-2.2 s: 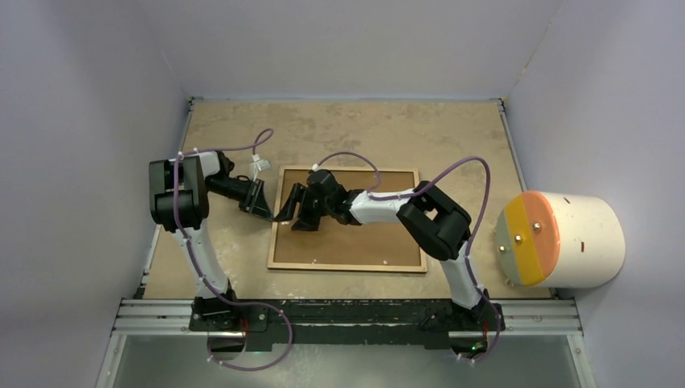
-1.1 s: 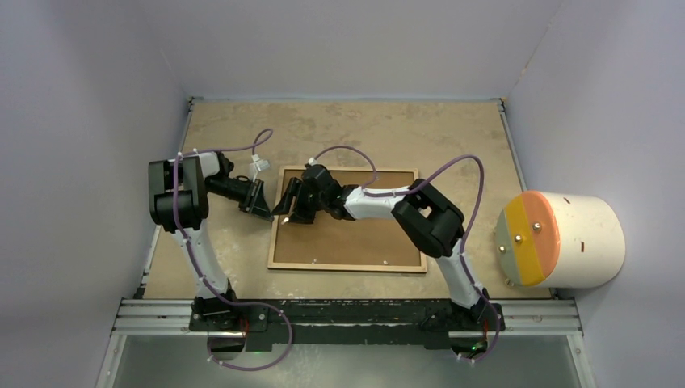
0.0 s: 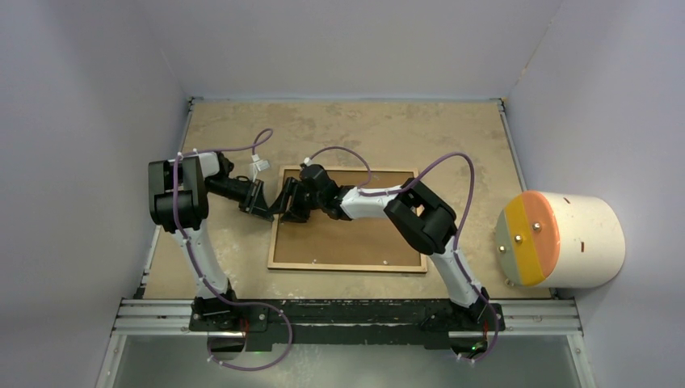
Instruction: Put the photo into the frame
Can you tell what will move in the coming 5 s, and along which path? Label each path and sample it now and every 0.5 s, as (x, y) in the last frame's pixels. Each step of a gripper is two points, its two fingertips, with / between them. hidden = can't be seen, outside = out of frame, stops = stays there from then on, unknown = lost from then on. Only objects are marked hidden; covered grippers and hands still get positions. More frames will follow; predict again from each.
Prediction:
picture frame with landscape photo: (348, 217) (348, 217) (348, 217) (348, 217) (348, 217) (348, 217) (348, 217) (348, 217) (341, 208) (334, 199) (333, 197)
robot's left gripper: (273, 218)/(274, 218) (273, 218)/(274, 218) (273, 218)/(274, 218) (273, 218)/(274, 218) (273, 218)/(274, 218) (272, 218)/(273, 219) (261, 222)/(263, 224) (266, 233)/(267, 235) (273, 242)/(274, 244) (280, 251)/(284, 262) (262, 189)/(268, 200)
robot's right gripper: (269, 213)/(281, 219) (271, 211)/(284, 217) (276, 207)/(290, 213) (270, 220)/(283, 225) (268, 220)/(281, 225) (268, 218)/(280, 223) (332, 153)/(350, 168) (411, 164)/(431, 183) (377, 148)/(399, 162) (324, 129)/(348, 137) (370, 142)/(395, 154)

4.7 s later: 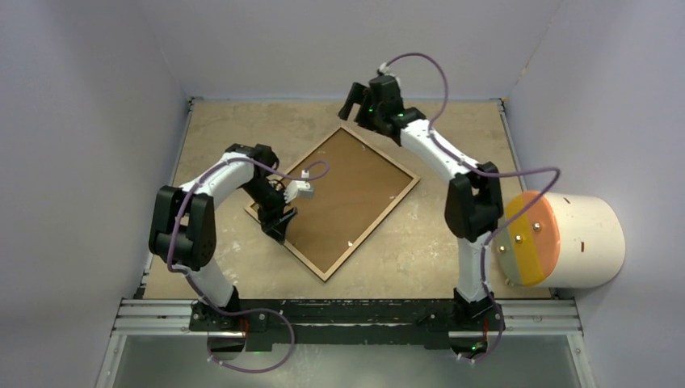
picture frame with landscape photo: (333, 197) (333, 197) (342, 203) (352, 207) stops
robot's left gripper: (281, 228)/(283, 242) (250, 176)/(256, 181) (262, 201)/(264, 202) (275, 234)/(276, 237) (283, 223)/(284, 224) (284, 225)/(284, 225) (284, 225)/(284, 225) (284, 225)/(284, 225) (284, 225)/(284, 225) (283, 201)/(286, 203) (301, 195)/(304, 197)
robot's right gripper: (342, 114)/(368, 124) (372, 184)/(396, 196) (373, 195)/(394, 210) (381, 167)/(401, 180) (309, 195)/(327, 199) (290, 209)/(306, 214) (288, 211)/(302, 216) (285, 211)/(298, 215) (285, 209)/(298, 214) (325, 164)/(339, 172) (319, 160)/(332, 167)

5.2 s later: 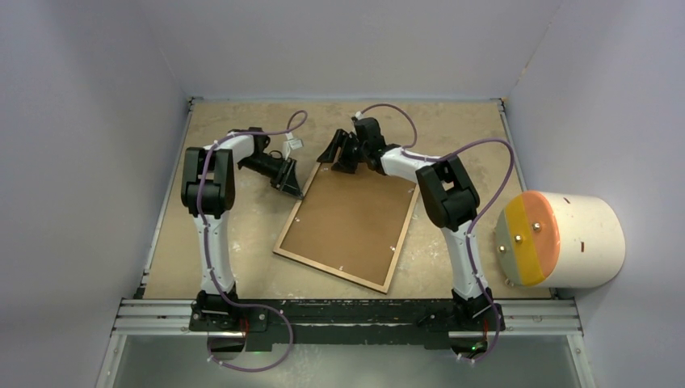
robot's right gripper: (318, 161)/(331, 168) (316, 162)/(328, 170) (314, 160)/(325, 167) (312, 158)/(322, 166) (314, 157)/(324, 166) (314, 157)/(325, 166) (309, 161)/(320, 169) (338, 148)/(350, 157) (348, 148)/(360, 156) stops

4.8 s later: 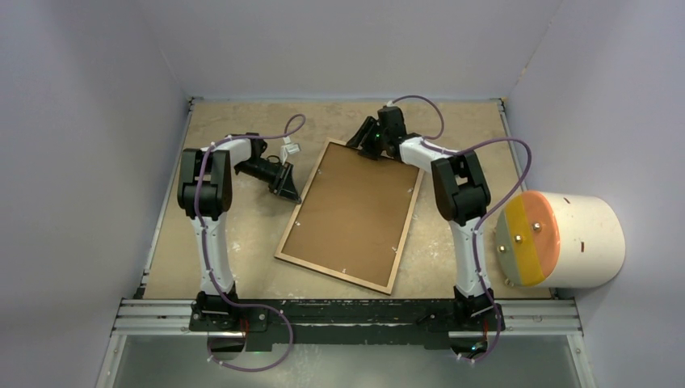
picture frame with landscape photo: (354, 210) (354, 210) (354, 210) (354, 210) (355, 211) (357, 212) (368, 214) (376, 215) (376, 215) (374, 214) (367, 212)
robot's left gripper: (300, 200)/(301, 201) (300, 200)/(301, 201) (300, 200)/(301, 201) (298, 201)/(300, 202) (270, 197)/(272, 198) (288, 221)/(291, 222) (309, 230)/(312, 234) (266, 179)/(278, 191) (204, 172)/(229, 180) (199, 175)/(225, 183) (207, 183)/(231, 190)
robot's right gripper: (349, 144)/(360, 152) (349, 145)/(360, 152) (352, 146)/(363, 152) (344, 142)/(360, 150) (296, 149)/(319, 151) (308, 174)/(331, 174) (350, 175)/(370, 179) (326, 184)/(346, 186) (315, 202)/(329, 200) (319, 202)/(326, 201) (314, 202)/(314, 202)

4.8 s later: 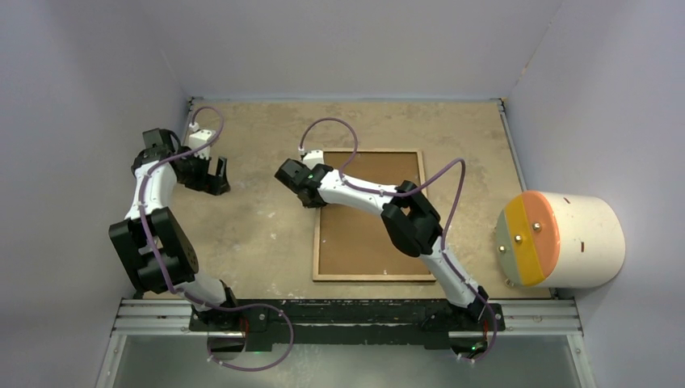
picture frame with landscape photo: (372, 212) (343, 206) (311, 196) (308, 187) (333, 182) (357, 187) (360, 196) (347, 202) (345, 206) stops
robot's left gripper: (204, 180)/(229, 188) (210, 189)/(232, 194) (214, 182)/(233, 186) (250, 146)/(268, 157) (307, 132)/(324, 147) (307, 156)/(323, 171) (277, 185)/(292, 198) (274, 191)/(288, 206) (270, 191)/(284, 207) (269, 192)/(284, 207) (239, 174)/(263, 185)
robot's right gripper: (319, 201)/(319, 201) (291, 190)/(292, 190) (247, 156)/(248, 156) (283, 134)/(283, 135) (340, 129)/(341, 134) (381, 134)/(387, 147) (390, 161)/(400, 169) (385, 188)/(392, 195) (380, 194)/(392, 204) (382, 188)/(404, 202) (413, 166)/(440, 178)

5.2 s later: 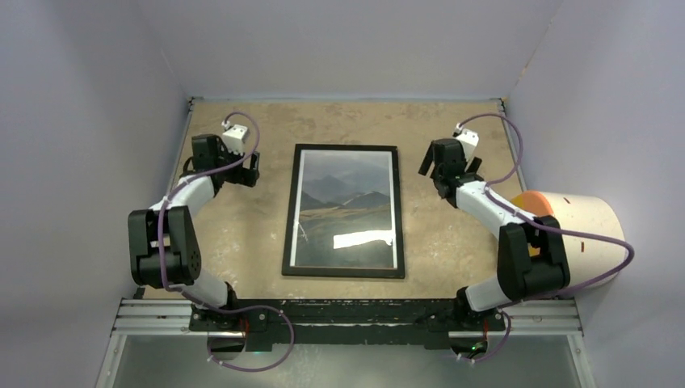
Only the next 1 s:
robot's left gripper: (230, 166)/(258, 174) (235, 181)/(263, 188) (248, 185)/(277, 196)
robot's right gripper: (431, 166)/(459, 177) (446, 185)/(475, 195) (444, 175)/(473, 184)

